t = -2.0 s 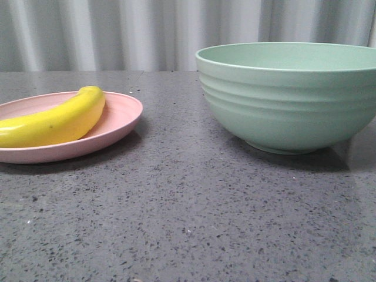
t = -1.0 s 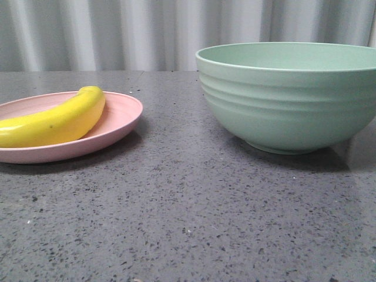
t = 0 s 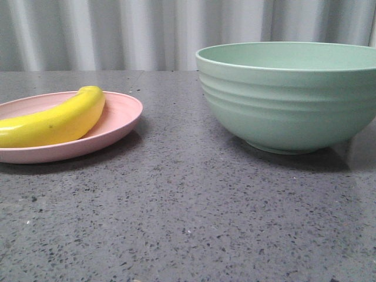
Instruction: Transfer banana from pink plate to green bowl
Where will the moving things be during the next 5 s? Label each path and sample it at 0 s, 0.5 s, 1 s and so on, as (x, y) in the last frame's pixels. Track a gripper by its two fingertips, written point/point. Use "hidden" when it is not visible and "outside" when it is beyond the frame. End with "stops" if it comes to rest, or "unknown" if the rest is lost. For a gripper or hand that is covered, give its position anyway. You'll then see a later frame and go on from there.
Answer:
yellow banana: (48, 122) (48, 122) (48, 122) (48, 122) (48, 122) (48, 122) (47, 122) (36, 122) (49, 98) (104, 53) (143, 38)
pink plate: (56, 126) (56, 126) (56, 126) (56, 126) (56, 126) (56, 126) (56, 126) (53, 125) (50, 125) stops
left gripper: outside outside outside outside outside (36, 69)/(0, 63) (60, 121)/(14, 115) (64, 135)/(31, 124) (87, 112)/(56, 102) (151, 68)/(119, 59) (195, 55)/(160, 45)

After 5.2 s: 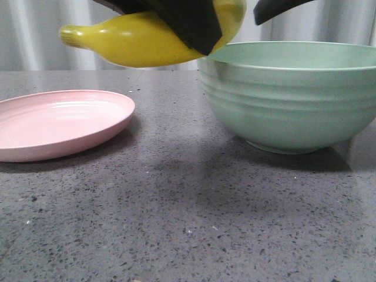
yellow banana: (156, 35) (158, 42) (159, 32) (205, 16) (281, 44) (291, 80) (271, 81) stops
left gripper: (210, 52)/(175, 41) (215, 50)/(175, 39) (217, 49)/(175, 38) outside outside outside outside outside outside outside outside
right gripper: (256, 21)/(341, 0) (243, 22)/(339, 3) (235, 22)/(338, 5) outside outside (286, 30)/(321, 31) (288, 14)/(328, 19) outside outside outside outside

